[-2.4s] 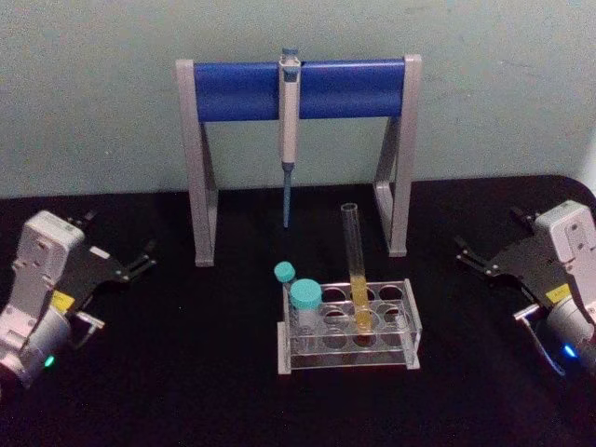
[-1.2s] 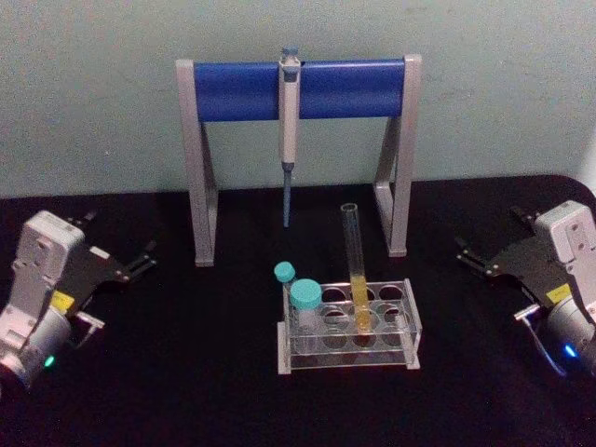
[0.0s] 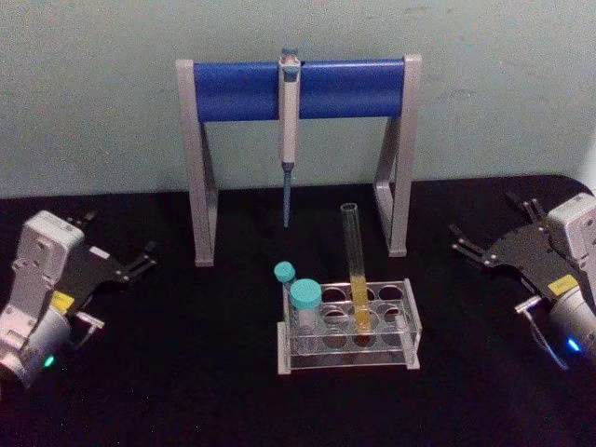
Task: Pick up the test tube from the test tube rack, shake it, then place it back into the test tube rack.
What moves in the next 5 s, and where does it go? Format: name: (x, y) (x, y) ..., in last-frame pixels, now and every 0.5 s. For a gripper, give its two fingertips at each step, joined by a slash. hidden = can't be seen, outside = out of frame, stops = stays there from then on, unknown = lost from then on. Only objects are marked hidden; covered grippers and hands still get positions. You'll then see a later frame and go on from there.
robot's right gripper: (456, 226)/(510, 195) (422, 220)/(474, 182) (378, 234)/(424, 191) (348, 239)/(391, 199) (338, 245)/(380, 210) (331, 246)/(373, 213) (330, 247)/(372, 212) (331, 247)/(372, 212) (333, 244)/(369, 214) (343, 235)/(359, 222) (347, 233)/(357, 225)

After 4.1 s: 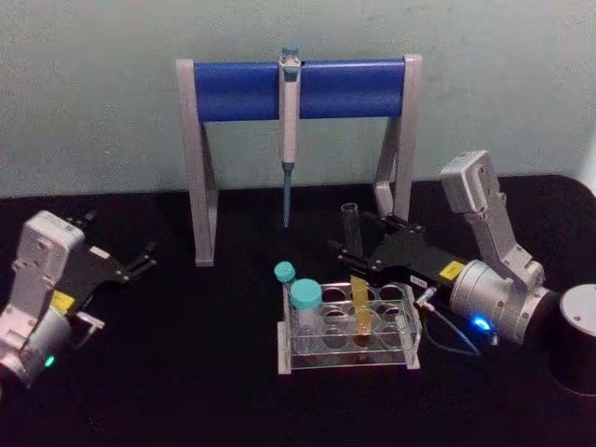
glass test tube with yellow liquid: (357, 270) (358, 268) (359, 266) (358, 263) (360, 248) (365, 229) (361, 222) (370, 225) (396, 238) (390, 204) (364, 211)
robot's right gripper: (335, 242)/(367, 215) (346, 234)/(358, 224) (347, 233)/(357, 225) (347, 232)/(357, 223) (349, 217)/(360, 208) (365, 186)/(375, 177) (367, 177)/(378, 169) (353, 194)/(363, 184) (390, 205)/(401, 194) (388, 168)/(400, 158) (353, 174)/(363, 165)

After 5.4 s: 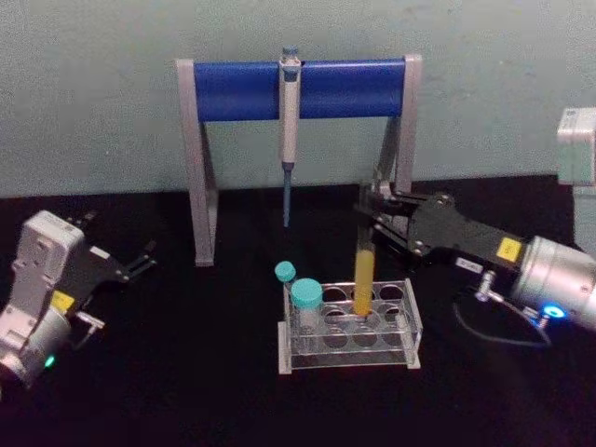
glass test tube with yellow liquid: (365, 248) (415, 233) (378, 217) (362, 225) (393, 238) (414, 221) (386, 230) (367, 233) (381, 212) (382, 205) (370, 219)
robot's right gripper: (360, 207)/(367, 195) (404, 199)/(413, 188) (378, 161)/(389, 152) (342, 190)/(350, 178) (389, 217)/(396, 203) (406, 167)/(417, 156) (352, 169)/(363, 158) (369, 207)/(376, 195) (411, 177)/(421, 166) (373, 169)/(383, 160) (364, 185)/(373, 175)

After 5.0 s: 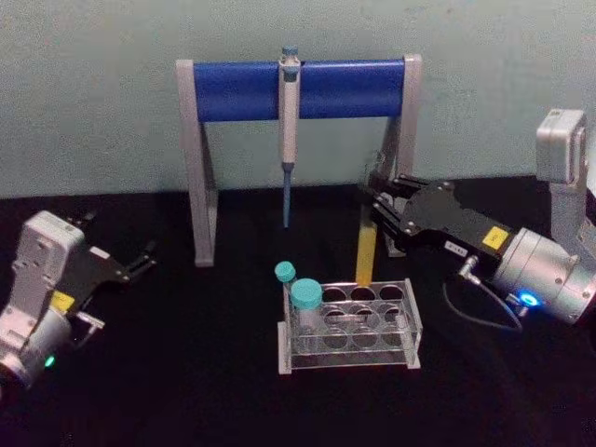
glass test tube with yellow liquid: (370, 219) (367, 230) (364, 237) (360, 249) (357, 259) (357, 266) stops
robot's right gripper: (364, 185)/(373, 175) (361, 196)/(370, 187) (358, 203)/(367, 194) (351, 218)/(360, 209) (348, 227)/(357, 218) (346, 234)/(354, 225) (346, 237)/(354, 228) (346, 238)/(354, 229) (340, 241)/(357, 223) (332, 250)/(366, 215) (332, 251)/(367, 215)

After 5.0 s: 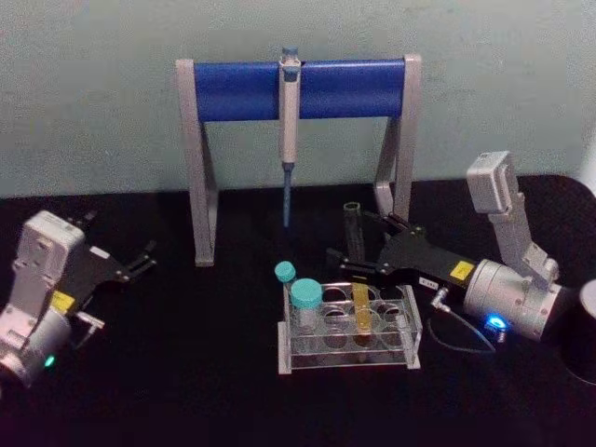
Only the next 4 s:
robot's right gripper: (332, 251)/(367, 215) (346, 219)/(387, 184) (410, 183)/(460, 161) (431, 222)/(482, 204) (431, 230)/(481, 214) stops

